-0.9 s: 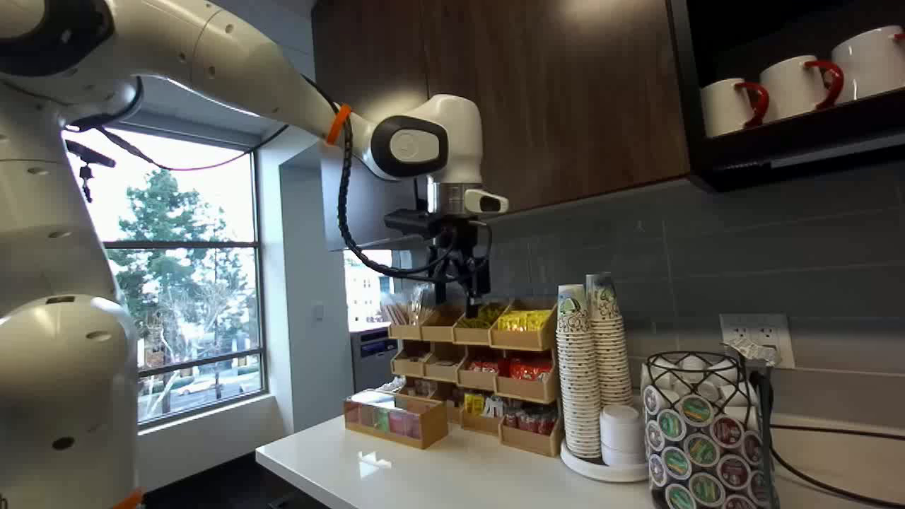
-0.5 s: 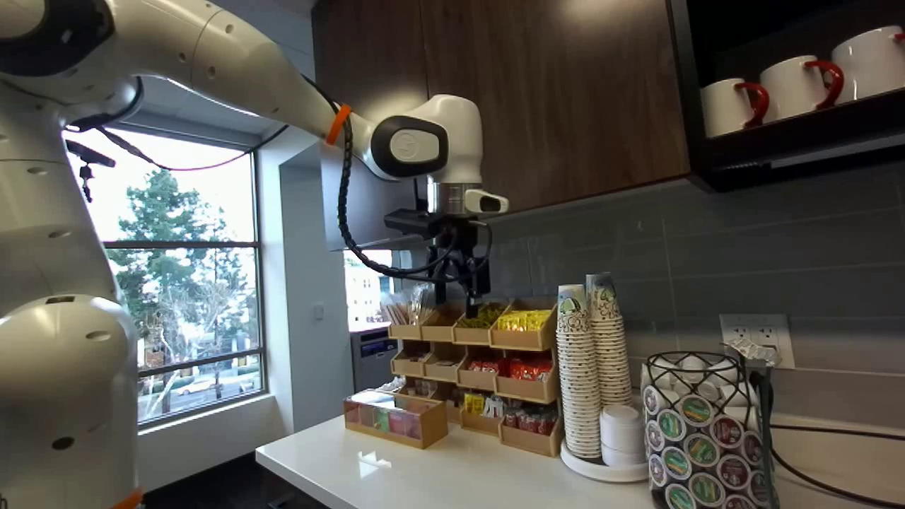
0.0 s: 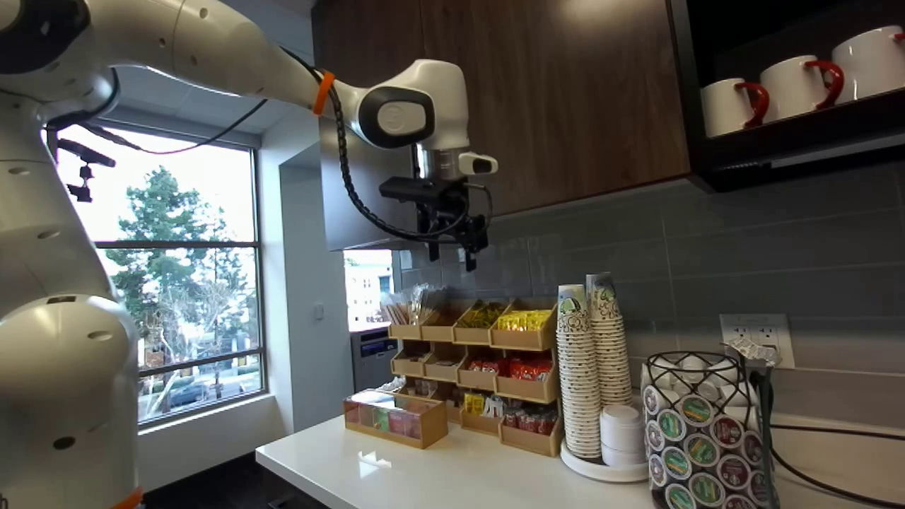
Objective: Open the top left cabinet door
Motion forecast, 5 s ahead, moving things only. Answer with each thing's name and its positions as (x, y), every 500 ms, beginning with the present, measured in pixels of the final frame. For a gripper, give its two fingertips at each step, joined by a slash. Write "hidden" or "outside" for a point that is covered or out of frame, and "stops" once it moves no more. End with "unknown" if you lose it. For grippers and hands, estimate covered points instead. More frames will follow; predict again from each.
gripper: (472, 271)/(437, 263) (464, 240)/(429, 233) (459, 223)/(425, 214) (448, 193)/(414, 189) (454, 181)/(420, 176) (448, 180)/(414, 173) (445, 181)/(412, 173) (449, 180)/(417, 173) (445, 181)/(413, 172) (444, 185)/(413, 175) (443, 185)/(428, 180)

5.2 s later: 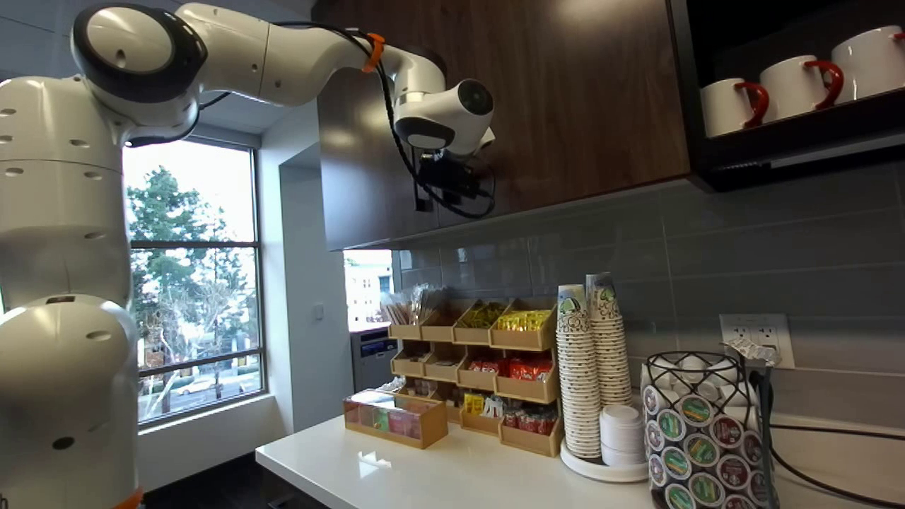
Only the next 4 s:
dark wooden cabinet door: (552, 99) (550, 99) (538, 99) (523, 97) (514, 96) stops
gripper: (442, 185)/(434, 182) (439, 184)/(432, 182) (416, 178)/(409, 175) (389, 158)/(380, 156) (374, 142)/(365, 139) (371, 131)/(359, 127) (406, 103)/(363, 99) (413, 68)/(357, 71) (397, 31)/(334, 43)

